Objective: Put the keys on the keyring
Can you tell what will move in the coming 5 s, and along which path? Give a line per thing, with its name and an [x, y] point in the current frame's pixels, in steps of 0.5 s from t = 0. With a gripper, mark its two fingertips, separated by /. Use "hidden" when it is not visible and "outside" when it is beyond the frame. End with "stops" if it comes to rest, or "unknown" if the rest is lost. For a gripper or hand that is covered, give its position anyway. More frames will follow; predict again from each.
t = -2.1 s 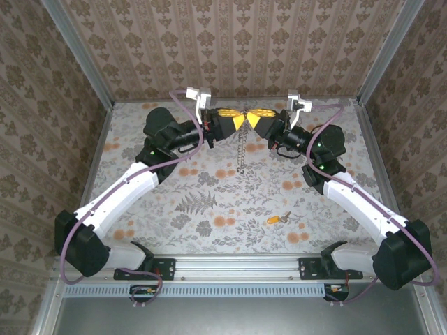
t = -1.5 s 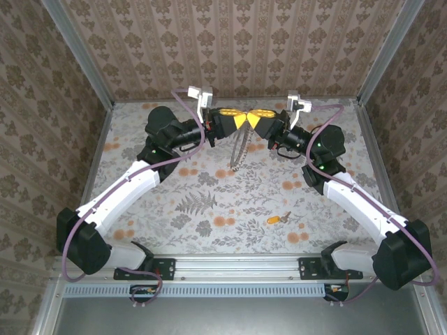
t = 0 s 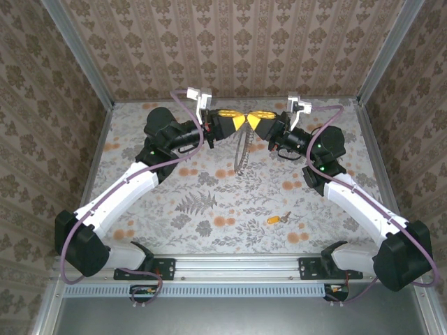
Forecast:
metal key organizer with rings: [243, 145] [245, 145] [245, 145] [245, 145] [244, 144] [245, 144] [244, 146] [240, 148] [236, 149] [233, 150] [234, 152]
robot's left gripper: [244, 118]/[244, 118] [244, 119]/[245, 121] [244, 121]/[245, 123] [244, 120]/[245, 123] [245, 120]/[246, 122] [246, 120]/[246, 120] [243, 123]/[243, 123] [236, 129]/[236, 129] [236, 133]/[236, 133] [230, 125]/[230, 125] [227, 123]/[227, 123]
robot's right gripper: [250, 115]/[250, 115] [250, 115]/[250, 115] [251, 115]/[251, 115] [251, 115]/[251, 115] [251, 115]/[251, 115] [251, 115]/[251, 115] [260, 117]/[264, 112] [284, 126]/[294, 129] [283, 137]/[293, 142] [277, 137]/[287, 142] [274, 138]/[283, 142]

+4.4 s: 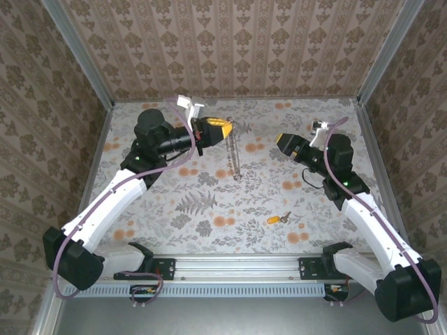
metal key organizer with rings: [233, 150] [234, 151] [234, 153] [234, 161] [233, 162] [235, 159] [237, 158] [236, 155] [241, 140] stops
robot's left gripper: [231, 127]/[231, 127] [227, 123]/[227, 124] [229, 129]/[229, 129] [234, 138]/[234, 138] [235, 140]/[235, 140] [236, 139]/[236, 139] [236, 139]/[236, 139] [227, 122]/[230, 129] [225, 116]/[227, 119] [228, 107]/[230, 110] [235, 107]/[236, 110]
robot's right gripper: [278, 136]/[288, 141] [275, 138]/[284, 142] [269, 128]/[276, 130] [257, 124]/[258, 120] [245, 134]/[245, 129] [240, 135]/[241, 132] [239, 136]/[240, 135] [240, 130]/[240, 130] [246, 113]/[247, 113] [247, 108]/[247, 107] [245, 108]/[245, 107]

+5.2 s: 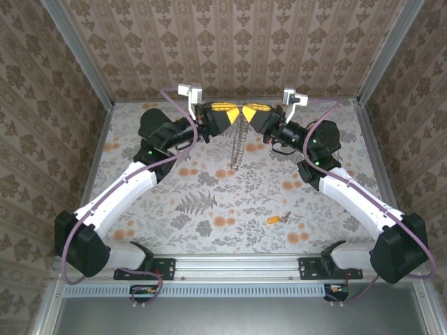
metal key organizer with rings: [240, 140] [240, 146] [240, 151] [239, 156] [235, 161] [246, 156] [241, 156] [247, 139] stops
robot's left gripper: [237, 108]/[238, 111] [239, 110]/[239, 110] [243, 117]/[243, 117] [241, 131]/[241, 131] [241, 137]/[241, 137] [241, 136]/[241, 136] [228, 118]/[230, 122] [237, 119]/[238, 121] [243, 115]/[244, 118] [244, 111]/[245, 115] [243, 108]/[244, 116]
robot's right gripper: [244, 108]/[244, 108] [245, 108]/[245, 108] [259, 114]/[262, 109] [254, 129]/[256, 123] [246, 136]/[246, 131] [243, 135]/[243, 135] [245, 127]/[245, 127] [251, 111]/[252, 111] stops

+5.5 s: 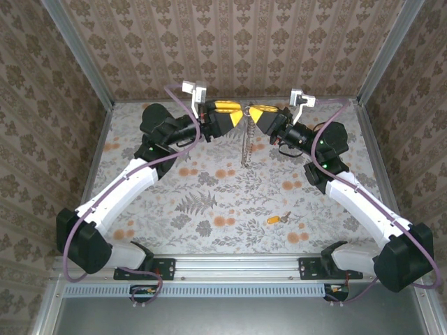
metal key organizer with rings: [248, 137] [244, 135] [240, 133] [247, 134] [256, 146] [247, 156] [248, 157] [244, 161] [242, 156] [242, 149] [244, 141]
robot's left gripper: [240, 108]/[241, 113] [244, 110]/[245, 114] [246, 110]/[247, 113] [248, 114]/[248, 114] [246, 122]/[246, 122] [246, 133]/[246, 133] [245, 133]/[245, 133] [245, 132]/[245, 132] [244, 126]/[244, 132] [228, 115]/[230, 120] [242, 114]/[243, 117]
robot's right gripper: [251, 109]/[251, 109] [251, 109]/[251, 109] [251, 109]/[251, 109] [256, 110]/[258, 107] [262, 119]/[264, 115] [252, 129]/[253, 126] [250, 131]/[251, 128] [248, 133]/[249, 131] [248, 132]/[248, 132] [251, 121]/[251, 121] [254, 113]/[254, 112]

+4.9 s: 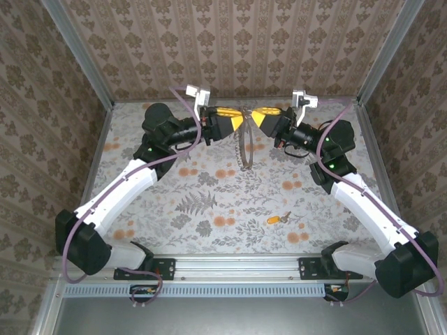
metal key organizer with rings: [244, 140] [244, 142] [244, 141] [245, 141] [244, 142] [245, 144] [247, 146] [252, 148] [257, 148] [252, 151] [251, 153]
robot's left gripper: [241, 115]/[242, 119] [243, 108]/[243, 111] [239, 113]/[239, 117] [241, 115]/[242, 119] [244, 113]/[244, 118] [246, 115]/[246, 117] [247, 116]/[247, 119] [247, 118]/[247, 118] [251, 124]/[251, 124] [250, 127]/[250, 127] [250, 132]/[250, 132]
robot's right gripper: [254, 112]/[254, 112] [253, 114]/[253, 114] [254, 113]/[254, 113] [254, 113]/[254, 113] [253, 114]/[253, 113] [253, 113]/[253, 113] [253, 113]/[253, 113] [253, 113]/[253, 113] [267, 114]/[270, 109] [265, 131]/[266, 128] [260, 137]/[260, 134]

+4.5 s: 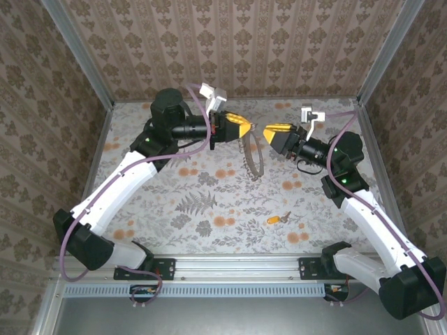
robot's left gripper: [250, 126]/[250, 127] [250, 132]/[250, 132] [251, 132]/[251, 132] [251, 133]/[251, 133] [251, 134]/[251, 134] [252, 133]/[252, 133] [247, 123]/[249, 132] [241, 119]/[243, 125] [250, 117]/[251, 122] [254, 120]/[254, 120] [255, 122]/[255, 122]
robot's right gripper: [265, 131]/[266, 128] [260, 137]/[260, 134] [260, 138]/[261, 134] [265, 141]/[266, 136] [260, 133]/[261, 130] [256, 134]/[257, 132] [257, 130]/[257, 130] [259, 121]/[260, 121] [259, 121]/[259, 121] [259, 120]/[259, 120] [264, 120]/[266, 116]

